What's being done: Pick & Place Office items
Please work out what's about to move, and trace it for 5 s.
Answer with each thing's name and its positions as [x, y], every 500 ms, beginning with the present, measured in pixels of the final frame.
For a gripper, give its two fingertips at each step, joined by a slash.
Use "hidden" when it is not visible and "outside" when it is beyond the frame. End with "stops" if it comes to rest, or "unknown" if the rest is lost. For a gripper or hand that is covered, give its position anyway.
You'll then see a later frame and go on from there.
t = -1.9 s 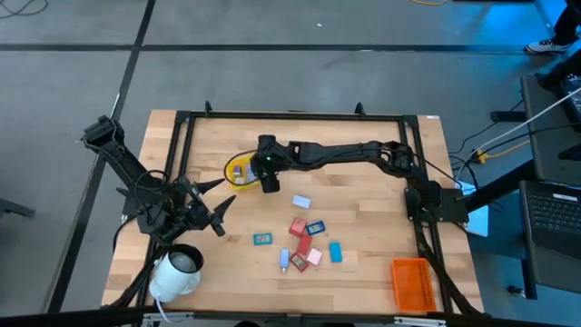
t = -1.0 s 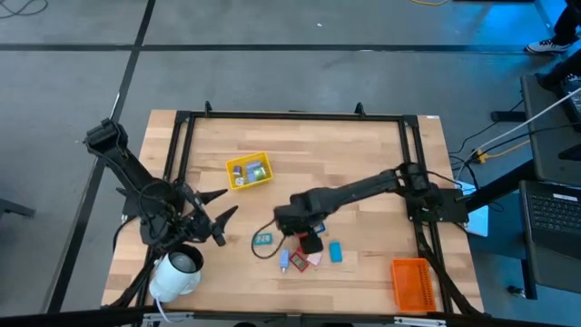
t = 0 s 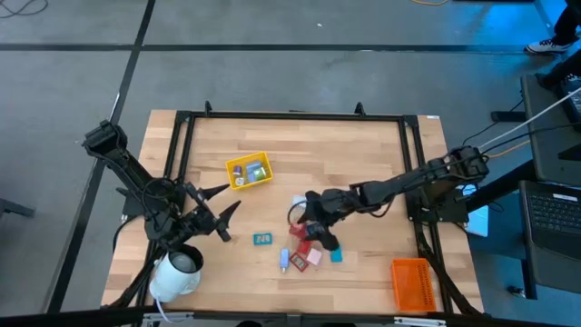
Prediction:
robot's right gripper: [303, 242]/[298, 225] [311, 250]/[298, 237] [302, 239]/[293, 223] [311, 248]/[300, 233] [302, 249]/[292, 233] [303, 249]/[294, 233] [304, 247]/[295, 232] [308, 243]/[298, 229] [306, 240]/[296, 225] stops

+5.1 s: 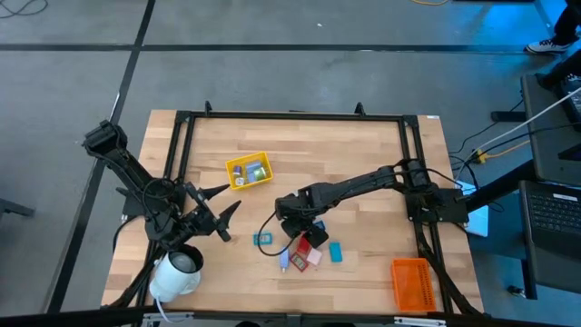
small red box: hidden hidden hidden hidden hidden [289, 216] hidden hidden hidden [288, 228] [286, 229]
robot's right gripper: [303, 237]/[292, 224] [300, 236]/[289, 223] [296, 235]/[284, 222] [301, 225]/[286, 217] [296, 227]/[281, 220] [297, 218]/[280, 214] [292, 218]/[276, 214] [292, 226]/[276, 219] [287, 230]/[271, 223] [297, 225]/[281, 219] [297, 227]/[281, 223]

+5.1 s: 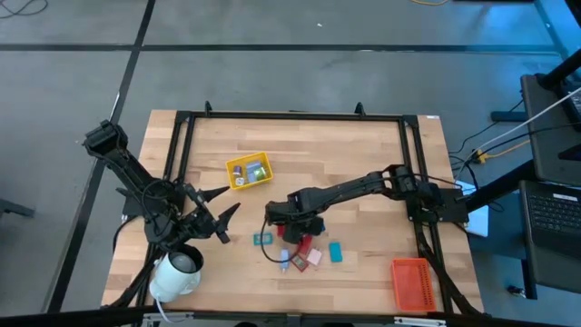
small red box: [285, 230] hidden hidden [288, 235] [287, 234] [278, 223] [256, 195] [246, 174] [248, 160] stops
robot's right gripper: [298, 228]/[282, 222] [301, 233]/[285, 226] [299, 234]/[283, 227] [296, 240]/[279, 236] [295, 236]/[278, 231] [290, 235]/[279, 231] [261, 201]/[251, 193] [252, 177]/[244, 167] [250, 164]/[244, 152] [251, 167]/[245, 152] [252, 182]/[245, 166]

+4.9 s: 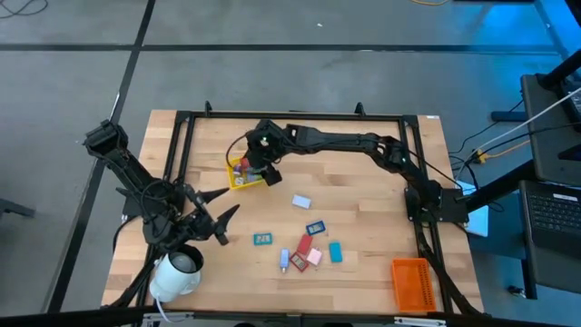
robot's left gripper: [229, 189]/[239, 204] [228, 191]/[237, 206] [248, 213]/[253, 229] [239, 205]/[246, 220] [237, 204]/[245, 219] [237, 204]/[245, 220] [237, 204]/[245, 219] [257, 233]/[256, 250] [273, 233]/[262, 243] [283, 240]/[270, 246] [285, 250]/[273, 255]
robot's right gripper: [249, 175]/[242, 159] [290, 229]/[282, 214] [297, 260]/[287, 244] [303, 261]/[287, 253] [295, 264]/[278, 262] [289, 263]/[273, 261] [280, 264]/[266, 260] [300, 297]/[287, 282] [329, 323]/[319, 304] outside/[337, 316] outside/[340, 317]

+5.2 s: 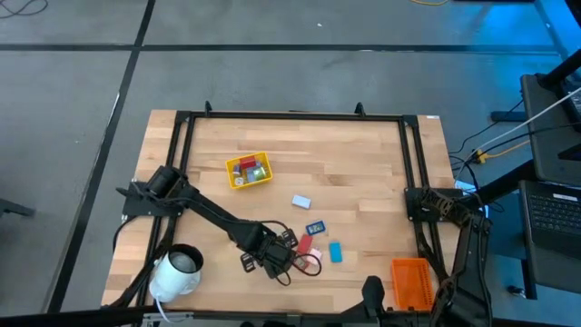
robot's left gripper: [281, 251]/[274, 255] [290, 223]/[285, 228] [258, 172]/[257, 178] [248, 168]/[248, 174] [251, 164]/[251, 179] [292, 218]/[287, 234] [314, 238]/[304, 252] [320, 247]/[310, 262] stops
robot's right gripper: outside/[340, 316] outside/[345, 321] outside/[366, 325] outside/[364, 323] outside/[364, 323] outside/[366, 319] outside/[373, 325] stops

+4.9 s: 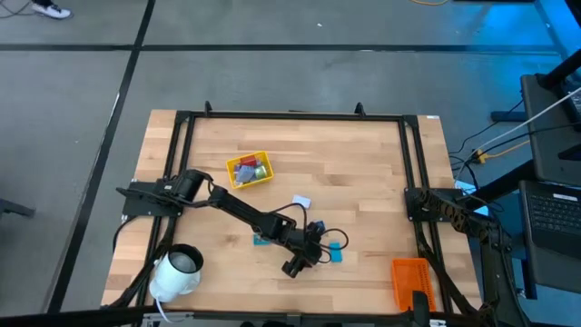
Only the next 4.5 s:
light blue correction bottle: [244, 174] hidden hidden hidden [244, 174] [241, 175] [237, 175] [233, 175] [230, 175] [227, 175]
yellow bin: [250, 170] [250, 170] [250, 170] [250, 170] [250, 169] [247, 169] [244, 170] [241, 170] [237, 170] [234, 171]
robot's left gripper: [320, 251]/[312, 264] [317, 227]/[310, 241] [283, 183]/[280, 197] [255, 154]/[257, 169] [240, 157]/[243, 171] [253, 160]/[256, 174] [251, 162]/[254, 176] [248, 159]/[251, 173] stops

